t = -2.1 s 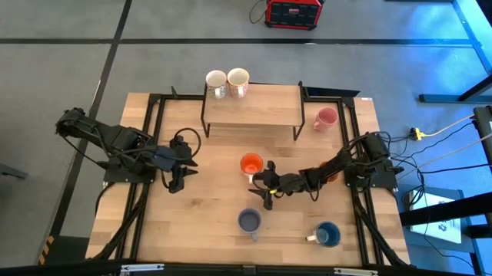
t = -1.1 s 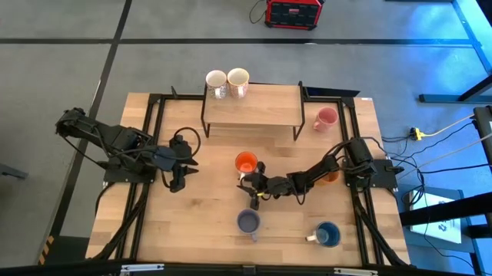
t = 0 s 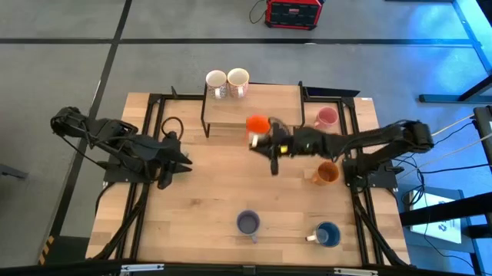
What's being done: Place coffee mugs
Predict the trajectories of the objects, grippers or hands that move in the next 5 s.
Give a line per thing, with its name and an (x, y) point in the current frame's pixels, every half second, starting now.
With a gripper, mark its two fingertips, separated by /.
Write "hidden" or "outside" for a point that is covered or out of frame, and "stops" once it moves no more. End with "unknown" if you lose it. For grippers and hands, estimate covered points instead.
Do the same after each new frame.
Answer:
white mug with red-orange interior: (258, 128) (264, 93) (263, 86) (260, 86) stops
robot's left gripper: (192, 164)/(192, 170) (196, 154)/(196, 159) (198, 145)/(199, 150) stops
robot's right gripper: (250, 147)/(250, 147) (258, 109)/(258, 108) (258, 103)/(258, 103) (256, 103)/(256, 103) (254, 101)/(254, 100) (254, 101)/(254, 100) (254, 103)/(254, 98) (258, 103)/(258, 98) (263, 103)/(263, 98) (264, 102)/(264, 102) (264, 102)/(264, 102)

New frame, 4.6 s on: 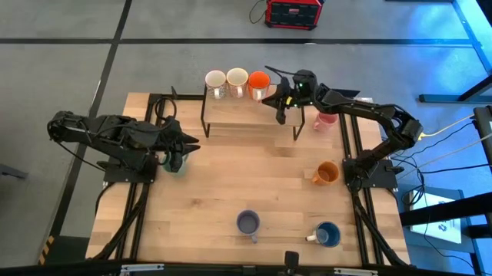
robot's left gripper: (199, 142)/(200, 146) (199, 141)/(200, 146) (199, 146)/(200, 151) (192, 166)/(191, 172) (188, 184)/(187, 190) (191, 190)/(190, 195) (193, 186)/(192, 191) stops
robot's right gripper: (262, 102)/(262, 102) (264, 106)/(264, 105) (255, 145)/(255, 145) (242, 154)/(242, 154) (234, 186)/(234, 186) (244, 201)/(244, 201) (276, 206)/(283, 197) (305, 242)/(315, 234) (311, 235)/(321, 232) (313, 232)/(314, 232) (287, 210)/(287, 210)

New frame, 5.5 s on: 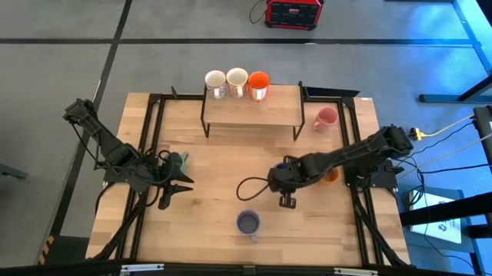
blue mug with white handle: (286, 172) hidden hidden hidden (281, 172) (282, 167) (282, 159) (282, 151) (286, 122) (291, 94) (286, 88)
robot's right gripper: (281, 186)/(281, 186) (282, 180)/(282, 179) (282, 184)/(284, 178) (286, 193)/(292, 187) (286, 190)/(293, 187) (282, 187)/(289, 184) (285, 183)/(286, 182) (286, 173)/(287, 172) (289, 134)/(290, 133) (296, 107)/(297, 106) (290, 101)/(291, 100)

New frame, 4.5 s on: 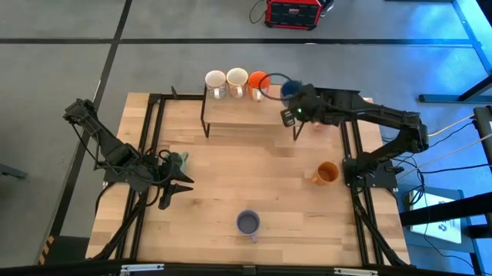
blue mug with white handle: (291, 94) (286, 88) (283, 85) stops
robot's right gripper: (296, 107)/(297, 106) (290, 101)/(291, 100) (285, 98)/(286, 98) (279, 96)/(285, 96) (279, 97)/(289, 95) (266, 155)/(273, 147) (256, 206)/(261, 196) (250, 219)/(255, 209) (255, 214)/(263, 206) (258, 215)/(263, 210) (261, 213)/(261, 212)

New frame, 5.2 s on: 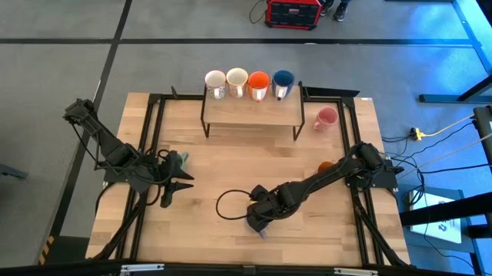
gray-purple mug: (257, 221) (259, 194) (272, 160) (284, 127) (288, 113) stops
robot's right gripper: (261, 211)/(261, 210) (264, 183)/(264, 183) (289, 142)/(289, 142) (295, 111)/(295, 111) (297, 106)/(297, 106) (293, 106)/(294, 105) (292, 104)/(298, 102) (293, 103)/(300, 100) (298, 109)/(305, 105) (310, 128)/(317, 123) (319, 144)/(325, 141)

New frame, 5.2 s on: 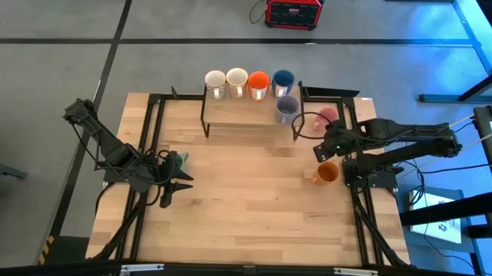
amber orange mug: (325, 173) (325, 173) (325, 173) (327, 170) (322, 169) (297, 177) (278, 189) hidden hidden (281, 188) (281, 188)
robot's right gripper: (319, 150)/(325, 148) (319, 157)/(325, 155) (317, 169)/(324, 168) (315, 171)/(318, 170) (312, 171)/(313, 171) (295, 180)/(296, 180) (279, 193)/(279, 193) (276, 202)/(276, 202) (276, 202)/(277, 201) (273, 201)/(275, 195) (277, 197)/(280, 190)

